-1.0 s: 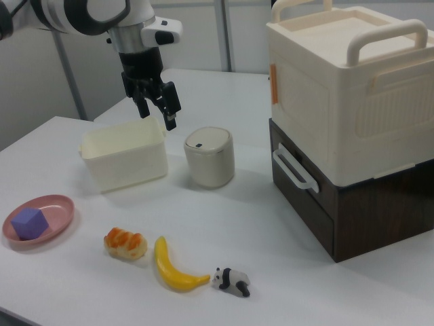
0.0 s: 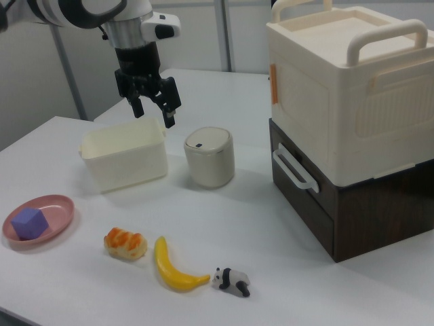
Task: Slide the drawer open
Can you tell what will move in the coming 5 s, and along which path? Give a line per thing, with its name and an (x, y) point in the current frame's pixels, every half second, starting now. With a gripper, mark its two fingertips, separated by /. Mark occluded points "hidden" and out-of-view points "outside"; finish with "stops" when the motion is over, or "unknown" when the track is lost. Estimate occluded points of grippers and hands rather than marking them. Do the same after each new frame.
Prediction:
gripper: (170, 125)/(142, 117) (171, 126)/(143, 118) (177, 129)/(149, 119) (179, 129)/(151, 120) (190, 128)/(153, 128) (204, 131)/(163, 139) (238, 152)/(200, 163) (262, 164)/(226, 178) (283, 174)/(247, 188) (301, 173)/(266, 188) (302, 176)/(268, 191)

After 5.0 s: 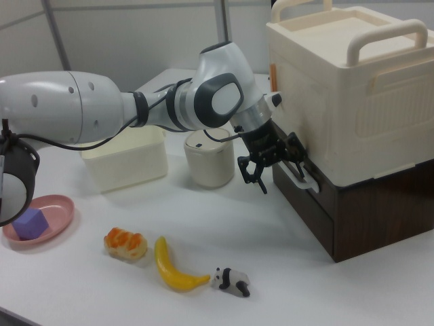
dark wooden drawer with white handle: (324, 168) (321, 170) (317, 171) (307, 175) (299, 177) (295, 179) (291, 180) stops
gripper: (302, 176)/(268, 191) (299, 179)/(265, 194) (288, 176)/(255, 191) (266, 171)/(234, 185) (257, 174)/(224, 187) (247, 173)/(214, 186) (238, 155)/(203, 163) (203, 136)/(169, 135) (174, 133)/(147, 125) (171, 130)/(144, 122) (172, 130)/(145, 122)

